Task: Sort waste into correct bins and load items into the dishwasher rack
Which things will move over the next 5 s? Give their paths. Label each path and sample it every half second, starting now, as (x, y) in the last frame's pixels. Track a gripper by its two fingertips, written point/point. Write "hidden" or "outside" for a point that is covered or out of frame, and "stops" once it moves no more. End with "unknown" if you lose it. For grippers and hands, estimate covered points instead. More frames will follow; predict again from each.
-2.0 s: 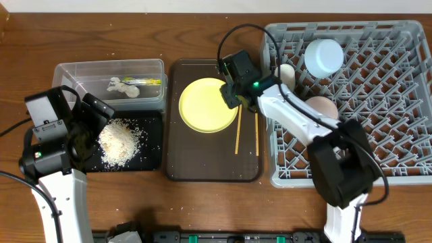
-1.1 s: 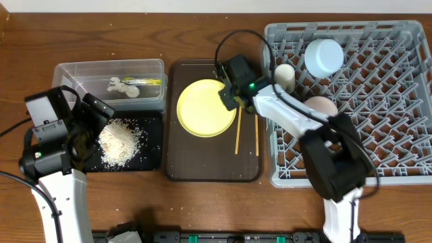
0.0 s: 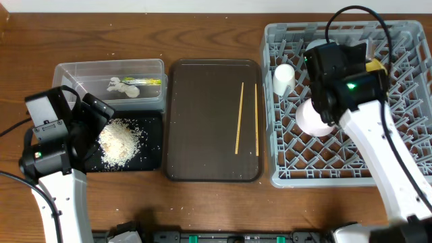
yellow plate: (365, 85) (352, 90) (348, 86) (349, 95) (349, 103) (350, 108) stops
robot's right gripper: (387, 84)/(387, 84) (371, 81)/(371, 80) (357, 62)/(375, 56) (324, 67)/(345, 60) (233, 96)/(251, 85) (209, 113)/(231, 94) (211, 116)/(233, 98) (217, 121)/(240, 105) (219, 121)/(242, 105) (228, 115)/(241, 109) (233, 120)/(243, 118)

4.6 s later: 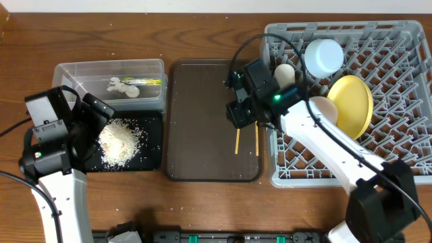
wooden chopstick: (240, 118) (240, 118) (241, 118) (263, 113) (282, 111) (281, 117) (279, 123) (277, 130) stops
robot's right gripper: (229, 115)/(239, 111) (234, 122)/(244, 121) (241, 122)/(241, 122) (274, 107)/(274, 107) (282, 115)/(282, 115) (282, 116)/(282, 117) (278, 121)/(285, 121) (267, 111)/(278, 110) (226, 114)/(236, 111) (227, 126)/(237, 123) (236, 133)/(246, 130)

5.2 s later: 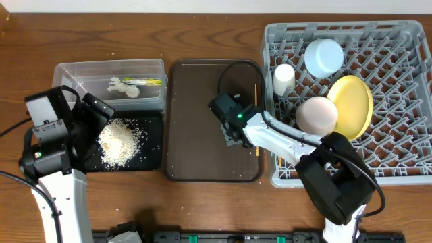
wooden chopstick: (257, 119) (257, 119) (257, 119) (256, 119) (253, 119) (246, 118) (237, 119) (253, 102) (284, 94) (300, 101) (289, 109)
robot's right gripper: (236, 132)/(246, 129) (242, 131)/(253, 128) (247, 126)/(258, 124) (248, 126)/(259, 125) (251, 126)/(254, 126) (246, 125)/(246, 125) (240, 127)/(240, 127) (241, 114)/(241, 114) (292, 106)/(292, 106) (304, 111)/(304, 111) (289, 118)/(289, 118)

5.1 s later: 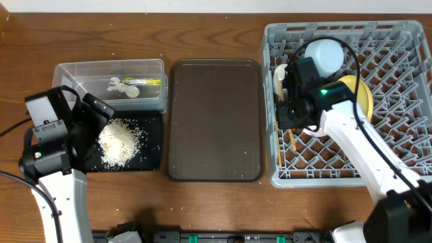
wooden chopstick: (286, 111) (277, 125) stops
robot's right gripper: (287, 120)/(287, 120) (282, 121)/(286, 121) (273, 103)/(293, 103) (266, 86)/(287, 86) (250, 96)/(272, 92) (251, 99)/(272, 94) (250, 99)/(273, 94) (244, 99)/(278, 91) (245, 97)/(278, 88) (268, 59)/(310, 44) (349, 120)/(403, 114)

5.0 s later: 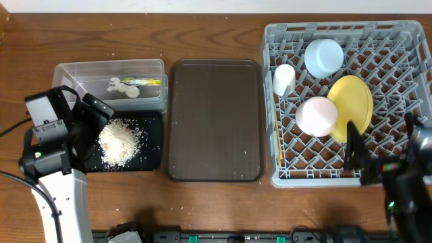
robot's left gripper: (85, 133)/(103, 103) (85, 133)/(103, 103) (85, 133)/(103, 103) (85, 133)/(103, 103) (85, 133)/(103, 103) (82, 134)/(102, 103) (104, 138)/(133, 120) (120, 124)/(144, 117) (126, 131)/(149, 127) (129, 140)/(159, 136) (137, 139)/(167, 139)
robot's right gripper: (349, 120)/(403, 114) (337, 128)/(380, 125) (319, 136)/(354, 136) stops

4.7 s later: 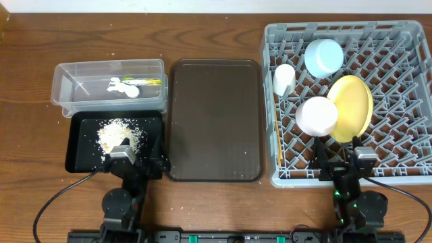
robot's left gripper: (129, 139)/(160, 137) (153, 140)/(183, 145) (170, 144)/(199, 155) (170, 144)/(199, 155) (154, 140)/(185, 146) (121, 140)/(152, 135) (132, 139)/(163, 137) (138, 139)/(169, 139) (129, 139)/(160, 137) stops

